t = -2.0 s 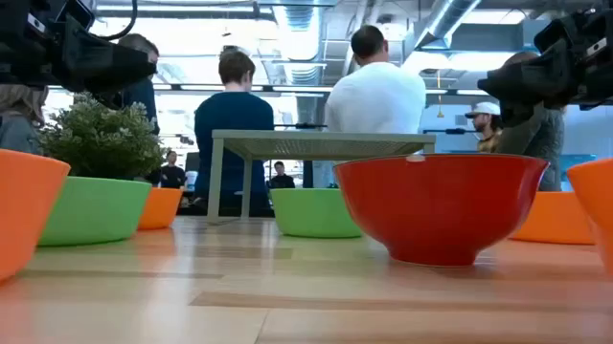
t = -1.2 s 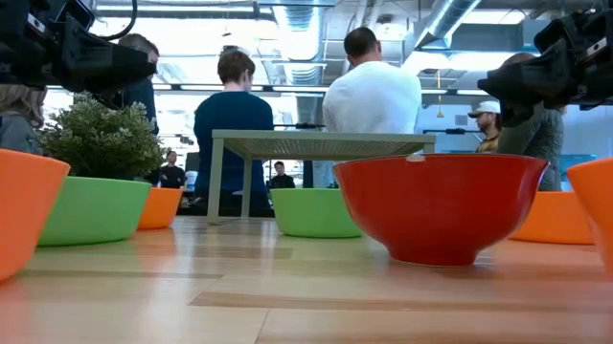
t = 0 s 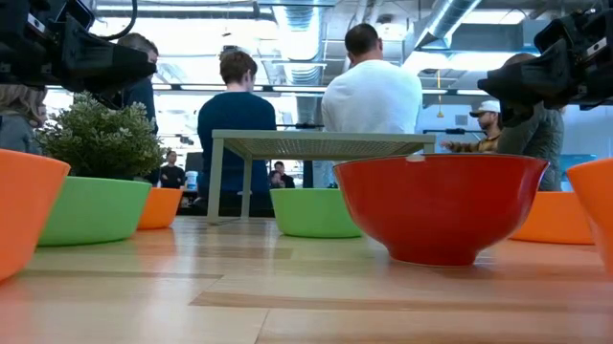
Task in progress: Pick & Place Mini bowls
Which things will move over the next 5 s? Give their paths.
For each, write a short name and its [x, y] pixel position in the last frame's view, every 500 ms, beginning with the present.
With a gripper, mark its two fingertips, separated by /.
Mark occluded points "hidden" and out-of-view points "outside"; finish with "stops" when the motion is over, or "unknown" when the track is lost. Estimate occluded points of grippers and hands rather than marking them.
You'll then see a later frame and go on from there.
orange plastic bowl: [146, 208] [146, 208] [146, 208] [146, 208] [146, 208] [146, 208] [146, 208] [146, 208] [146, 208] [146, 208] [159, 206]
robot's left gripper: [153, 67]/[146, 59] [153, 67]/[146, 59] [153, 67]/[146, 59] [153, 67]/[146, 59] [153, 67]/[146, 59] [153, 67]/[146, 59] [153, 64]/[146, 56] [157, 39]/[150, 27] [181, 64]/[179, 56] [110, 157]/[102, 154] [75, 191]/[63, 190]
robot's right gripper: [487, 77]/[479, 85] [487, 77]/[479, 85] [487, 77]/[479, 85] [487, 77]/[479, 85] [487, 77]/[479, 85] [484, 79]/[476, 87] [485, 54]/[477, 63] [484, 45]/[476, 55] [483, 46]/[475, 57] [482, 53]/[474, 64] [481, 53]/[474, 64]

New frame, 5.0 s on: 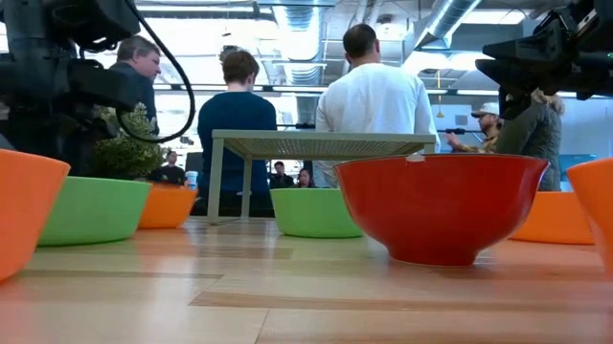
orange plastic bowl: [159, 206] [162, 208] [161, 208] [155, 205] [186, 154] [217, 102] [243, 67] [251, 104] [253, 115] [254, 119] [255, 122]
robot's left gripper: [75, 191]/[63, 190] [115, 162]/[105, 161] [118, 190]/[108, 193] [123, 200]/[120, 201] [151, 135]/[151, 135] [196, 27]/[196, 27] [243, 67]/[243, 67] [247, 102]/[247, 102] [248, 112]/[248, 112] [250, 113]/[248, 113] [256, 85]/[253, 86]

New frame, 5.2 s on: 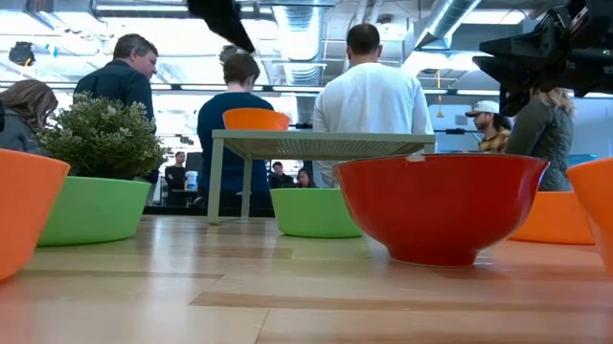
red ceramic bowl: [440, 207] [440, 207] [440, 207] [440, 207] [440, 207] [439, 198] [439, 187] [437, 183] [434, 195] [432, 206] [431, 206]
robot's left gripper: [250, 48]/[247, 44] [193, 32]/[183, 21] [216, 48]/[210, 42] stops
robot's right gripper: [479, 47]/[472, 58] [493, 15]/[482, 29] outside/[452, 9] outside [410, 66]/[403, 87] [424, 148]/[421, 162] [426, 158]/[422, 172] [439, 217]/[435, 226] [422, 200]/[418, 211] [413, 163]/[409, 177] [411, 165]/[407, 173]

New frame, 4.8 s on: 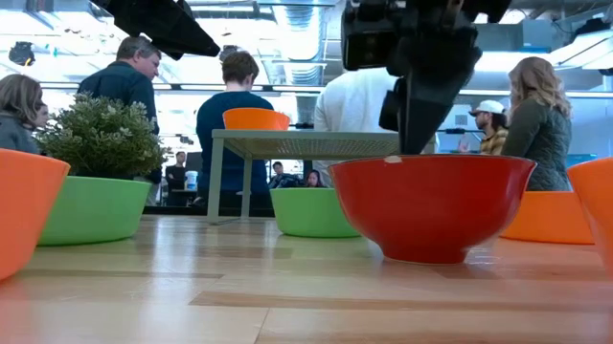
red ceramic bowl: [431, 206] [431, 206] [431, 206] [479, 190] [375, 55] [329, 88] [327, 116] [323, 122] stops
robot's right gripper: [411, 148]/[406, 160] [409, 161]/[404, 171] [415, 201]/[409, 209] [426, 184]/[424, 186] [356, 62]/[356, 62] [337, 83]/[338, 83] [339, 119]/[339, 120] [337, 123]/[338, 124] [334, 122]/[338, 125] [334, 117]/[341, 123] [348, 82]/[356, 90]

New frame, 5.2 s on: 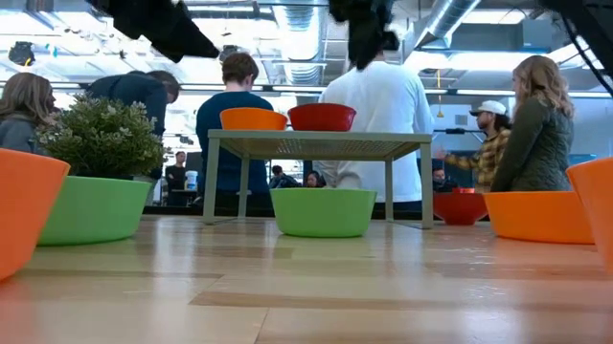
green plastic bowl: [323, 212] [323, 212] [323, 212] [323, 212] [329, 194] [339, 164] [349, 134] [376, 101] [415, 65] [433, 101] [400, 113]
robot's left gripper: [215, 54]/[209, 48] [209, 53]/[203, 46] [204, 32]/[196, 22] [210, 18]/[202, 7] [211, 16]/[203, 5] [211, 16]/[203, 5] [211, 16]/[203, 5] stops
robot's right gripper: [352, 58]/[359, 67] [402, 32]/[399, 43] [457, 78]/[451, 91] [367, 139]/[356, 145] [335, 192]/[329, 192] [336, 205]/[334, 204] [345, 148]/[345, 148] [379, 30]/[379, 30] [416, 51]/[416, 51] [423, 100]/[423, 100] [388, 106]/[388, 106]

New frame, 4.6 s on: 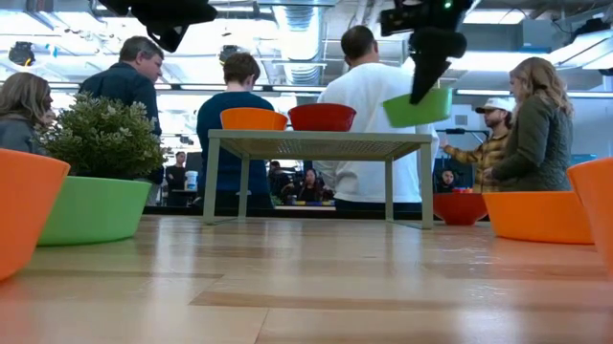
green plastic bowl: [419, 107] [396, 115] [393, 115] [391, 119] [390, 123] stops
robot's left gripper: [212, 12]/[204, 1] [212, 11]/outside [212, 11]/outside [212, 11]/outside [213, 9]/outside [213, 8]/outside [214, 6]/outside [214, 6]/outside [214, 7]/outside [209, 4]/outside outside
robot's right gripper: [410, 105]/[410, 105] [386, 107]/[386, 107] [379, 105]/[379, 105] [381, 115]/[381, 115] [378, 116]/[379, 116] [375, 115]/[375, 115] [374, 114]/[375, 115] [351, 59]/[352, 61] [384, 16]/[383, 21] [435, 73]/[434, 77] [459, 123]/[457, 128]

